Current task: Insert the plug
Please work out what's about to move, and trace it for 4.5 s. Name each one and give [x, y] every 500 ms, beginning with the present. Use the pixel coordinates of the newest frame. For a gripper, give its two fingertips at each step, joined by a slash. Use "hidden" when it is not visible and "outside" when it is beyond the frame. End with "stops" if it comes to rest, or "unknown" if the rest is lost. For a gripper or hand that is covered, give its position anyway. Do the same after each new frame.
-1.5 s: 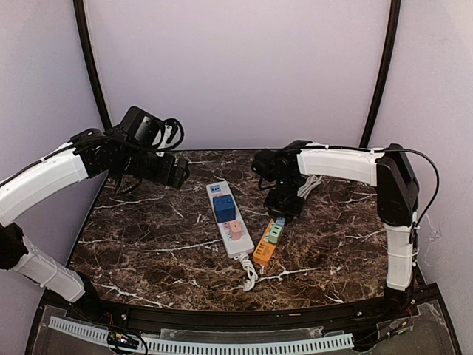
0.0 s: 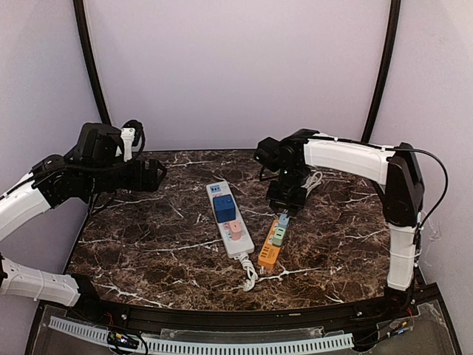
robot's left gripper: [137, 168]/[166, 171] [134, 168]/[163, 172] [134, 170]/[163, 174] [132, 170]/[160, 175] [128, 170]/[157, 175] [116, 158]/[146, 167] [113, 146]/[144, 158] [109, 137]/[140, 144] [125, 152]/[154, 157] [133, 167]/[160, 172]
robot's right gripper: [279, 213]/[287, 215] [286, 216]/[286, 217] [286, 220]/[286, 220] [285, 209]/[291, 211] [288, 174]/[313, 184] [300, 151]/[332, 164] [326, 139]/[359, 145] [310, 166]/[339, 166] [298, 194]/[321, 189] [289, 198]/[310, 194]

